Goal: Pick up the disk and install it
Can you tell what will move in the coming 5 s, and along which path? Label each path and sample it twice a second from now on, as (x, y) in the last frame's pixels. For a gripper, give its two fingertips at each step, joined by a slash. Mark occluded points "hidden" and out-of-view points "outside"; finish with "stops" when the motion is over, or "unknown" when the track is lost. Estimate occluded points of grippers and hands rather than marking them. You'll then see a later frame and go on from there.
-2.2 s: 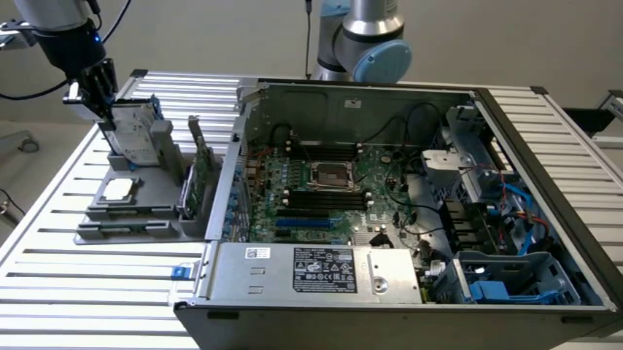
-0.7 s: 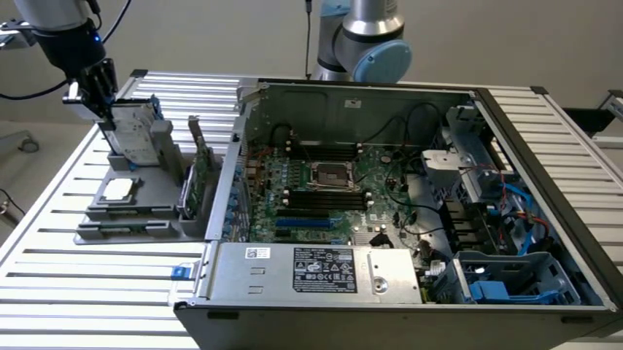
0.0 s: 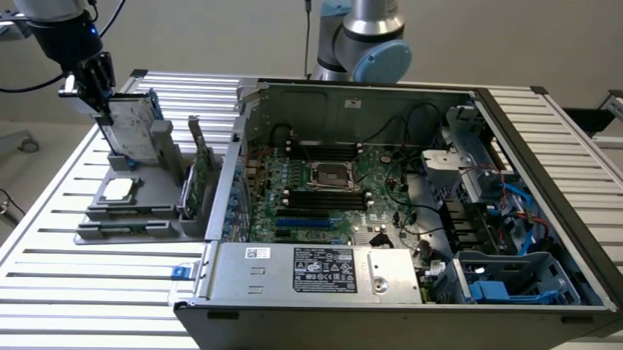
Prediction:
hard disk in blue caddy: (132, 128) (128, 121) (124, 111) (120, 101) (119, 89) (119, 77) (119, 64) (121, 54) (125, 46) (129, 38) (139, 33)
gripper: (113, 117)/(109, 125) (109, 110)/(105, 118) (105, 100)/(100, 108) (100, 89)/(95, 97) (96, 77)/(90, 85) (93, 64)/(88, 71) (94, 50)/(88, 58) (94, 37)/(89, 45) (97, 28)/(91, 35) (101, 20)/(96, 27) (110, 15)/(105, 22)

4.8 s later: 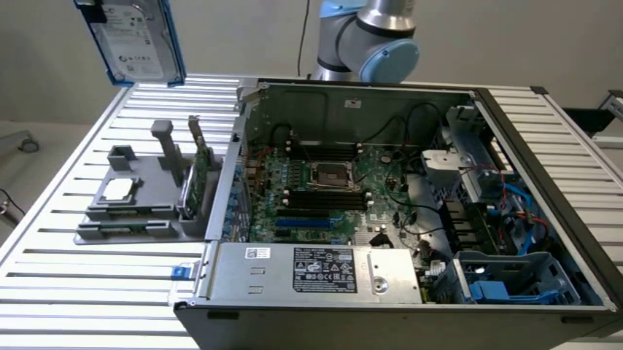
hard disk in blue caddy: (134, 34) (145, 33) (156, 34) (166, 38) (177, 40) (188, 42) (201, 44) (216, 46) (231, 47) (248, 48) (265, 50)
gripper: (106, 16)/(101, 24) (117, 14)/(112, 22) (128, 16)/(123, 25) (137, 20)/(133, 28) (146, 22)/(142, 31) (160, 24)/(157, 33) (175, 26)/(172, 35) (189, 28)/(187, 37) (205, 29)/(203, 39) (222, 31)/(220, 40) (239, 32)/(238, 42)

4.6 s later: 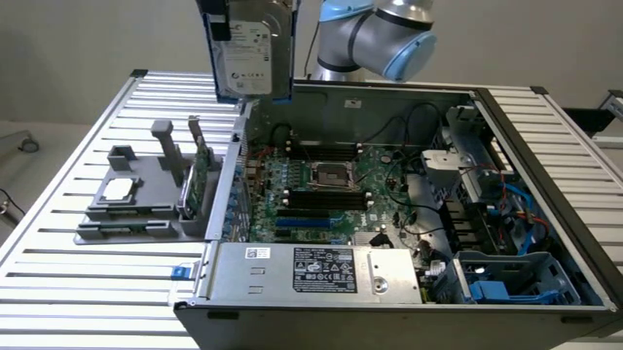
hard disk in blue caddy: (251, 49) (269, 50) (286, 51) (303, 53) (320, 54) (337, 56) (353, 56) (369, 57) (385, 59) (404, 61) (422, 63)
gripper: (225, 31)/(224, 41) (242, 33)/(242, 42) (259, 34)/(260, 44) (277, 36)/(278, 46) (293, 38)/(295, 48) (309, 38)/(311, 49) (324, 39)/(327, 50) (338, 40)/(342, 51) (354, 41)/(358, 52) (371, 43)/(376, 55) (391, 45)/(396, 58)

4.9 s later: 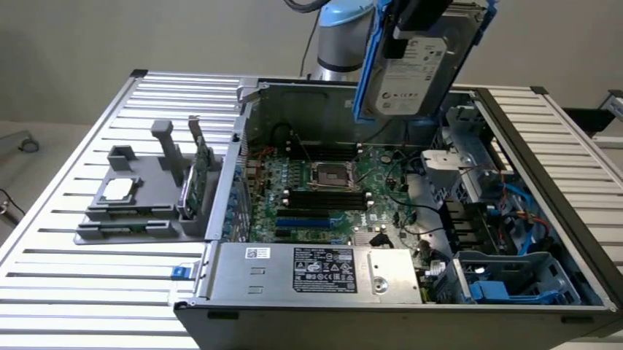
hard disk in blue caddy: (419, 62) (436, 66) (452, 71) (466, 76) (482, 82) (496, 88) (511, 96) (521, 102) (531, 109) (541, 115) (550, 121)
gripper: (387, 45)/(392, 57) (405, 48)/(411, 61) (417, 54)/(424, 67) (431, 60)/(439, 74) (447, 66)/(455, 80) (461, 72)/(470, 87) (473, 78)/(483, 94) (485, 84)/(496, 101) (498, 90)/(509, 107) (509, 95)/(521, 113) (517, 101)/(530, 120)

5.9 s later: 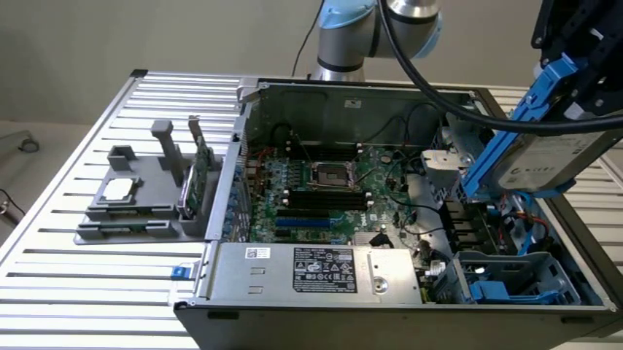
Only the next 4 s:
hard disk in blue caddy: (563, 131) (571, 138) (577, 145) (582, 156) (583, 167) (584, 178) (581, 187) (579, 193) (576, 196)
gripper: (530, 113)/(544, 132) (538, 120)/(554, 139) (543, 128)/(559, 148) (548, 137)/(564, 158) (551, 148)/(568, 170) (552, 158)/(568, 181) (551, 166)/(566, 189) (548, 174)/(563, 197) (547, 175)/(562, 198)

